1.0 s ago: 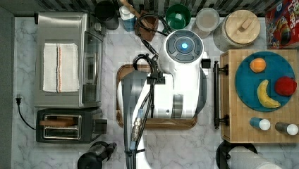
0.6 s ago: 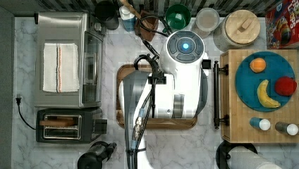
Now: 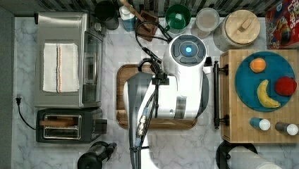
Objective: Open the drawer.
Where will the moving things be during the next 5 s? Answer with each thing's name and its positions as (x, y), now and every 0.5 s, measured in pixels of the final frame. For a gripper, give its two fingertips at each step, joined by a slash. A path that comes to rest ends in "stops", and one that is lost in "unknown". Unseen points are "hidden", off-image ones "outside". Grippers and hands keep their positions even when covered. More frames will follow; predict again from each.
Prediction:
wooden drawer with black handle: (250, 96) (250, 96) (250, 96) (250, 96) (250, 96) (250, 96) (250, 96) (250, 96) (246, 96) (242, 96) (237, 96)
gripper: (181, 85)/(161, 72) (193, 85)/(171, 80) (208, 84)/(185, 83) (212, 86)/(190, 87) (223, 83)/(201, 85) (230, 87)/(209, 88) (226, 89)/(206, 90) (220, 95)/(201, 95) (221, 97)/(201, 94) (220, 96)/(201, 91) (212, 93)/(194, 88)

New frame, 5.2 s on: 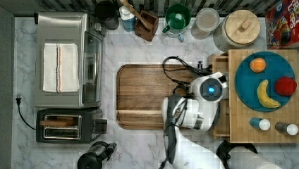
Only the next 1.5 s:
wooden drawer with black handle: (235, 96) (214, 96) (209, 96) (206, 96)
gripper: (204, 91)/(186, 85) (178, 88)/(160, 84) (174, 89)/(156, 85) (174, 89)/(156, 85)

